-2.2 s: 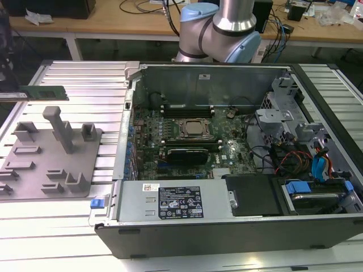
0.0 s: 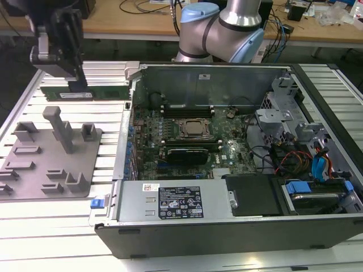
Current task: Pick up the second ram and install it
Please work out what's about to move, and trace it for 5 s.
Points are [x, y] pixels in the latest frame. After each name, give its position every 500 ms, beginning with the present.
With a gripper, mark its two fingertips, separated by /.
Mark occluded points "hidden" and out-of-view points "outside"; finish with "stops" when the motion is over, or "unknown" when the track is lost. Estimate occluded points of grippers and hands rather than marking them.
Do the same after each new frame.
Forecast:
green RAM stick: [85, 93] [104, 93] [123, 93] [141, 93] [166, 94] [188, 93] [198, 93] [204, 94] [202, 93] [201, 93] [199, 93]
gripper: [84, 95]/[84, 95] [105, 95]/[105, 95] [123, 95]/[123, 95] [141, 95]/[141, 95] [161, 95]/[161, 95] [184, 95]/[184, 95] [197, 94]/[197, 94] [199, 94]/[199, 94] [198, 94]/[198, 94] [196, 94]/[196, 94] [194, 95]/[194, 95]

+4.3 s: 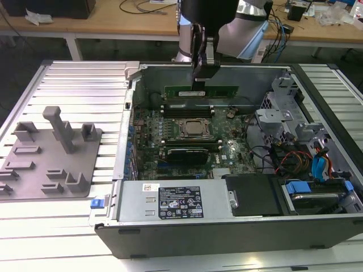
green RAM stick: [201, 92] [199, 93] [197, 94] [196, 95] [194, 97] [194, 99] [194, 101] [194, 101] [194, 103] [194, 106] [193, 110]
gripper: [197, 93]/[197, 93] [195, 95]/[195, 95] [193, 95]/[193, 95] [191, 95]/[191, 95] [189, 98]/[189, 98] [189, 103]/[189, 103] [190, 104]/[190, 104] [190, 104]/[190, 104] [190, 104]/[190, 104] [189, 108]/[189, 108] [189, 113]/[189, 113]

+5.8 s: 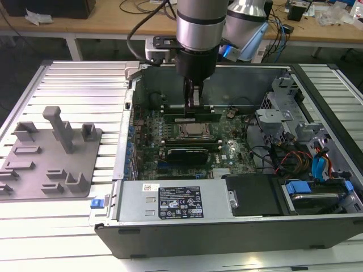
green RAM stick: [192, 118] [192, 122] [192, 125] [192, 128] [192, 131] [192, 133] [192, 134] stops
gripper: [188, 121]/[188, 121] [188, 125]/[188, 125] [187, 129]/[187, 129] [187, 132]/[187, 132] [188, 133]/[188, 133] [188, 136]/[188, 136] [188, 137]/[188, 137] stops

